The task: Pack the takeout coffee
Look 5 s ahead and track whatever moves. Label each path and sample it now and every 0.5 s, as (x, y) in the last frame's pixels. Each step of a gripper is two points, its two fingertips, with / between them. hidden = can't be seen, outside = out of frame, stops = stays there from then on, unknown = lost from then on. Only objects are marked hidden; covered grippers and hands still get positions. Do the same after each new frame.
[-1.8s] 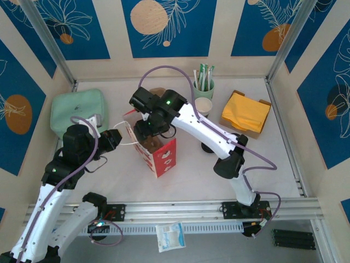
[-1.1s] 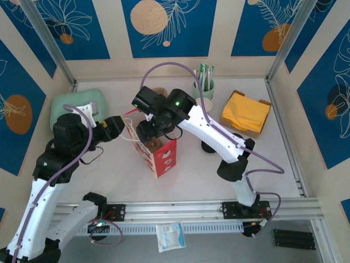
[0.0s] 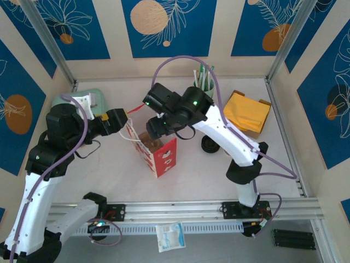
brown coffee cup with black lid: (234, 145) (234, 145) (234, 145) (234, 145) (234, 145) (233, 145) (233, 145) (233, 145) (229, 143) (217, 139) (206, 134)
robot's left gripper: (108, 115)/(125, 111) (121, 111)/(137, 108) (152, 106)/(169, 108) (163, 106)/(180, 109) (163, 106)/(180, 109) (163, 106)/(180, 109) (163, 106)/(180, 109) (163, 107)/(180, 109) (163, 107)/(180, 110) (151, 108)/(169, 111) (122, 113)/(143, 117)
robot's right gripper: (155, 131)/(169, 125) (193, 124)/(209, 121) (232, 129)/(248, 133) (229, 131)/(247, 135) (228, 138)/(245, 141) (227, 141)/(244, 144) (228, 141)/(243, 143) (228, 141)/(242, 143) (226, 140)/(240, 142) (216, 134)/(230, 134) (204, 131)/(219, 129)

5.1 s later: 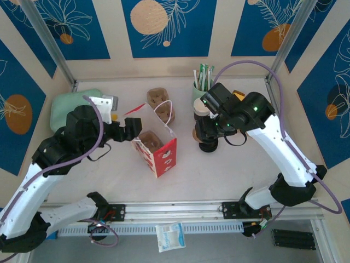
brown coffee cup with black lid: (203, 133) (182, 132) (161, 130) (151, 132) (150, 135) (151, 139) (154, 142) (155, 144) (156, 145) hidden hidden
robot's left gripper: (117, 116)/(139, 119) (106, 122)/(128, 122) (115, 128)/(119, 128) (120, 129)/(120, 129) stops
robot's right gripper: (202, 132)/(218, 129) (182, 124)/(198, 120) (154, 127)/(169, 121) (147, 131)/(162, 126) (145, 135)/(158, 130) (148, 139)/(161, 133) (150, 142)/(162, 135) (153, 146)/(165, 138) (154, 147)/(165, 139) (155, 150)/(166, 142) (158, 155)/(169, 147)

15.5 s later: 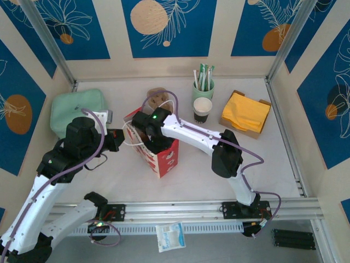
robot's left gripper: (123, 131)/(124, 131) (123, 131)/(124, 131) (123, 131)/(124, 131) (124, 131)/(124, 131) (124, 131)/(125, 131) (122, 129)/(127, 129) (118, 126)/(128, 126) (114, 122)/(128, 122) (116, 112)/(135, 113) (129, 99)/(147, 98) (144, 89)/(162, 88)
robot's right gripper: (155, 156)/(168, 148) (152, 154)/(167, 145) (150, 150)/(166, 141) (148, 146)/(164, 137) (147, 145)/(162, 136) (144, 146)/(159, 137) (144, 146)/(159, 137) (145, 145)/(161, 135) (154, 129)/(171, 121) (189, 98)/(205, 99) (211, 83)/(222, 88)

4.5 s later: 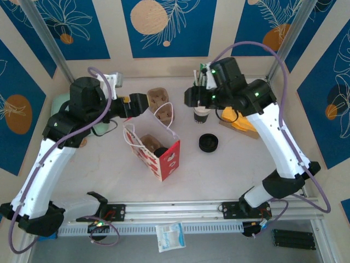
white wrapped straw: hidden (209, 81) (209, 81) (209, 81) (208, 80) (207, 79) (205, 78) (205, 75) (202, 69) (197, 65) (194, 65)
robot's left gripper: (129, 99)/(147, 98) (144, 89)/(161, 88) (149, 83)/(167, 82) (151, 83)/(169, 83) (151, 83)/(169, 82) (151, 84)/(170, 84) (151, 84)/(170, 84) (151, 84)/(170, 84) (151, 85)/(169, 84) (144, 87)/(163, 87) (131, 98)/(151, 98)
robot's right gripper: (188, 99)/(204, 99) (210, 83)/(222, 88) (210, 75)/(216, 77) (208, 74)/(213, 76) (208, 77)/(211, 78) (209, 76)/(209, 76) (206, 76)/(206, 76) (208, 65)/(209, 65) (211, 55)/(211, 55) (209, 49)/(209, 49) (201, 63)/(201, 63)

